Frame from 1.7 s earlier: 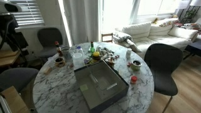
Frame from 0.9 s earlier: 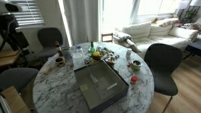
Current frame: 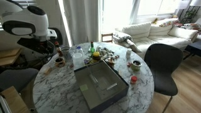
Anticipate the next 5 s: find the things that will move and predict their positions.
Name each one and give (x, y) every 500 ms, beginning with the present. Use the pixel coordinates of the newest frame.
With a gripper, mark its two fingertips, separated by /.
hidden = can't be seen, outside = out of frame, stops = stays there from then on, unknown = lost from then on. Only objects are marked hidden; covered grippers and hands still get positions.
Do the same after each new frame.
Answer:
gripper: (48, 55)/(37, 50) (48, 56)/(37, 51) (48, 56)/(37, 51) (46, 61)/(36, 55) (47, 62)/(37, 57) (46, 63)/(37, 57) (47, 64)/(39, 59) (50, 65)/(42, 59) (52, 65)/(44, 60) (51, 64)/(46, 62) (50, 64)/(48, 63)

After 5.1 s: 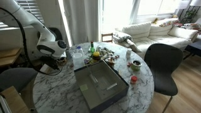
gripper: (49, 64)/(48, 63) (50, 64)/(49, 64) (50, 63)/(46, 60) (49, 64)/(44, 59) (47, 63)/(46, 61) (47, 61)/(47, 61) (42, 55)/(41, 55) (44, 55)/(43, 55) (50, 59)/(50, 58) (53, 58)/(52, 58) (53, 58)/(53, 58)

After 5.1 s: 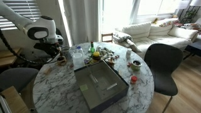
small clear plastic cup: (57, 56) (60, 57) (62, 56) (62, 56) (62, 56) (61, 56) (60, 56) (58, 57) (55, 58) (54, 59) hidden
gripper: (54, 59)/(53, 58) (57, 60)/(56, 59) (59, 59)/(58, 59) (60, 59)/(59, 59) (60, 59)/(59, 59) (59, 59)/(59, 59) (59, 58)/(59, 58) (58, 56)/(57, 57) (50, 62)/(49, 62) (50, 62)/(49, 62) (47, 68)/(47, 68)

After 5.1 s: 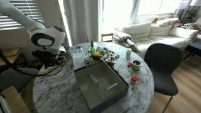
gripper: (46, 69)/(46, 68) (43, 71)/(42, 70) (44, 71)/(43, 71) (44, 74)/(44, 73) (45, 75)/(44, 75) (46, 77)/(43, 75) (51, 79)/(44, 72) (58, 73)/(49, 67) (58, 68)/(48, 65) (57, 67)/(47, 64) (54, 65)/(44, 63)

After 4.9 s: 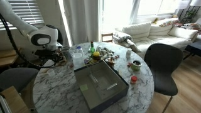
wooden block: (46, 71) (46, 71) (46, 71) (46, 70) (47, 67) (47, 65) (47, 67) (47, 70) (47, 70) stops
gripper: (55, 65)/(44, 63) (53, 67)/(43, 66) (54, 69)/(45, 68) (51, 70)/(48, 70) (51, 67)/(48, 66) (49, 63)/(45, 63) (48, 67)/(44, 66) (50, 69)/(47, 68) (51, 69)/(48, 69) stops

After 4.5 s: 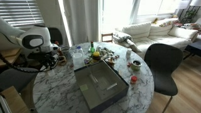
gripper: (51, 69)/(48, 69) (51, 70)/(48, 70) (53, 70)/(47, 70) (55, 66)/(44, 66) (54, 65)/(43, 64) (53, 65)/(42, 65) (52, 68)/(41, 68) (51, 70)/(42, 70) (48, 70)/(45, 69) (48, 68)/(44, 68) (44, 64)/(40, 64)

